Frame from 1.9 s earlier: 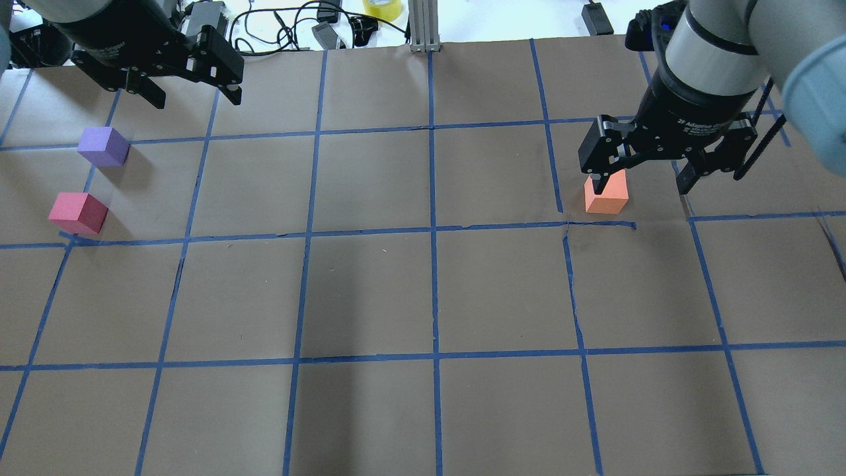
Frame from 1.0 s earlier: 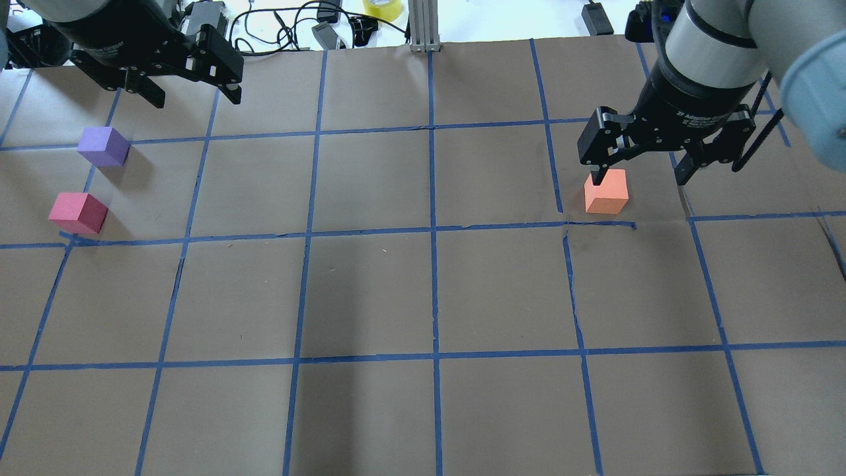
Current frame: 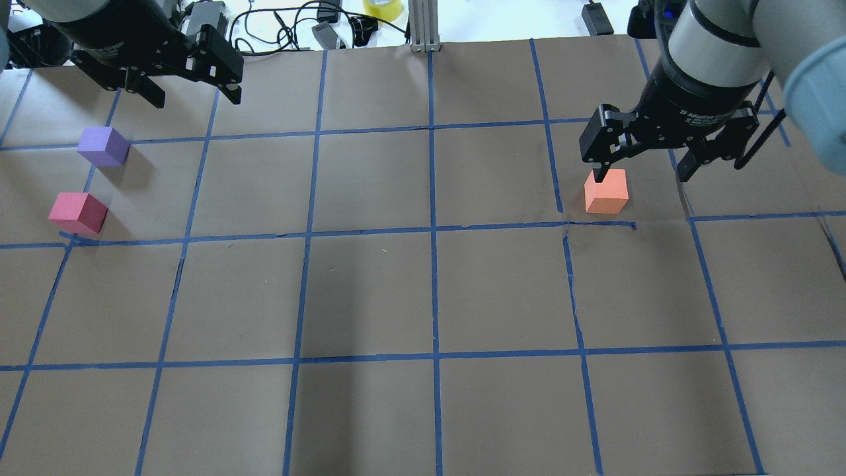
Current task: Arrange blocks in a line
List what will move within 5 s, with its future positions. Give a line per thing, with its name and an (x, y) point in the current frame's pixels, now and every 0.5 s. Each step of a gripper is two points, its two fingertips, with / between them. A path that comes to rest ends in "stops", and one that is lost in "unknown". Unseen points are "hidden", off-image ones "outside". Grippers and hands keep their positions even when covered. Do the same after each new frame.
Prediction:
orange block: (605, 192) (605, 192) (605, 192) (605, 192) (605, 192) (605, 192) (606, 190) (608, 180) (566, 156) (494, 148) (420, 176)
robot's right gripper: (600, 175)/(677, 175) (598, 169)/(671, 168) (603, 155)/(666, 157) (597, 160)/(651, 164) (591, 174)/(641, 178) (584, 184)/(631, 188) (581, 194)/(624, 197) (589, 187)/(618, 189) (552, 154)/(582, 157) (460, 152)/(489, 152) (402, 179)/(429, 180)

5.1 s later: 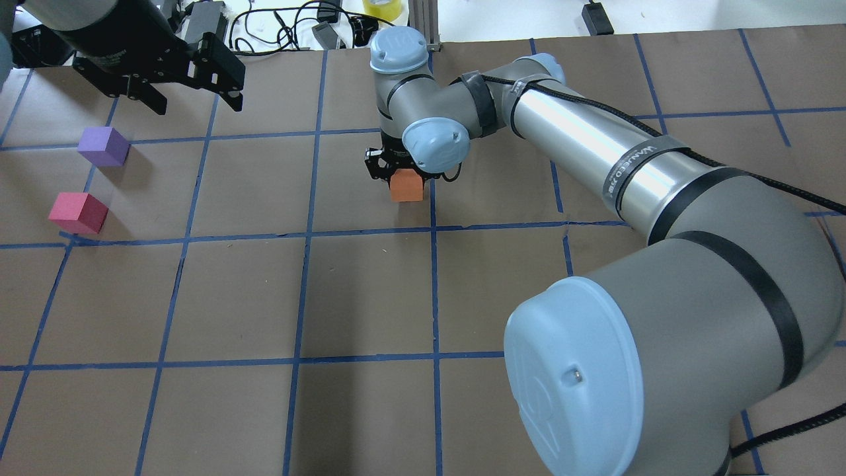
robot's left gripper: (169, 109)/(238, 104) (169, 109)/(238, 104) (172, 110)/(240, 105) (203, 124)/(266, 121) (249, 159)/(303, 158) (277, 179)/(324, 178) (330, 149)/(378, 142) (366, 157)/(412, 150) (376, 178)/(421, 175) (378, 186)/(422, 183) (389, 188)/(413, 186)
robot's right gripper: (397, 185)/(424, 185) (381, 187)/(421, 187) (381, 169)/(427, 170) (430, 146)/(483, 148) (522, 149)/(581, 146) (578, 164)/(644, 158) (576, 157)/(644, 153) (569, 153)/(638, 152) (582, 161)/(654, 158) (593, 170)/(666, 166) (611, 178)/(688, 171)

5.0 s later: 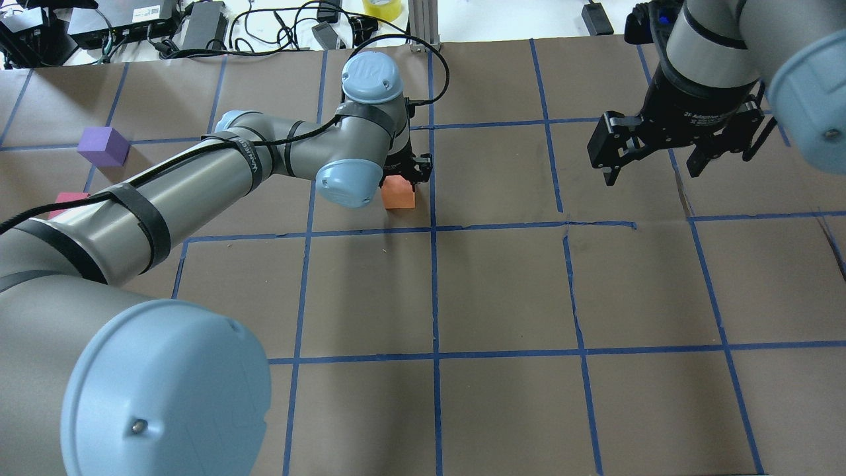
orange block: (398, 189) (358, 170) (251, 149) (134, 151) (75, 141) (70, 151) (72, 163) (78, 169) (87, 179) stops
robot's left gripper: (389, 188)/(413, 186) (356, 170)/(380, 169) (241, 146)/(266, 147) (106, 150)/(131, 153) (57, 139)/(83, 141) (65, 156)/(88, 157) (66, 165)/(89, 165) (73, 173)/(96, 173) (81, 181)/(104, 180) stops
robot's right gripper: (611, 178)/(688, 171) (598, 174)/(674, 169) (590, 176)/(664, 174) (593, 177)/(667, 174) (593, 177)/(667, 175) (593, 177)/(668, 175) (593, 177)/(667, 174) (594, 177)/(669, 174) (601, 179)/(676, 174) stops

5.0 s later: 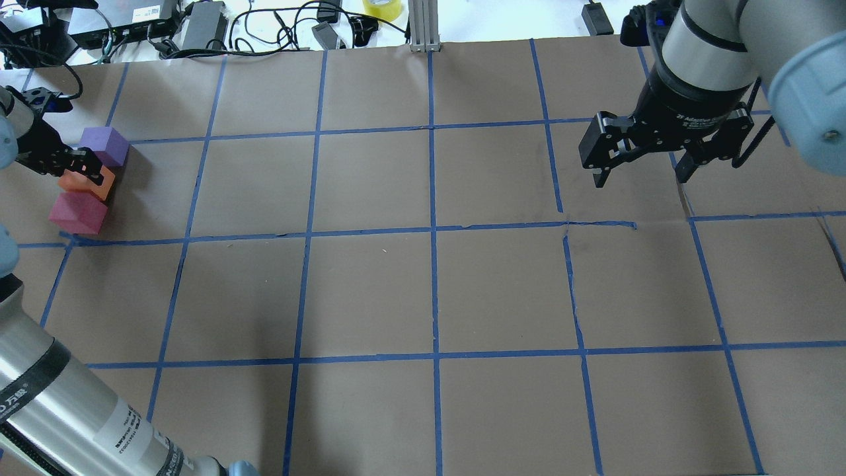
robot's left gripper: (80, 182)/(103, 182) (81, 184)/(103, 184) (83, 185)/(105, 184) (85, 186)/(107, 185) (76, 188)/(114, 188) (57, 174)/(100, 174) outside/(50, 152) outside/(11, 155) (8, 143)/(71, 138) (131, 135)/(198, 124) (189, 142)/(259, 134)

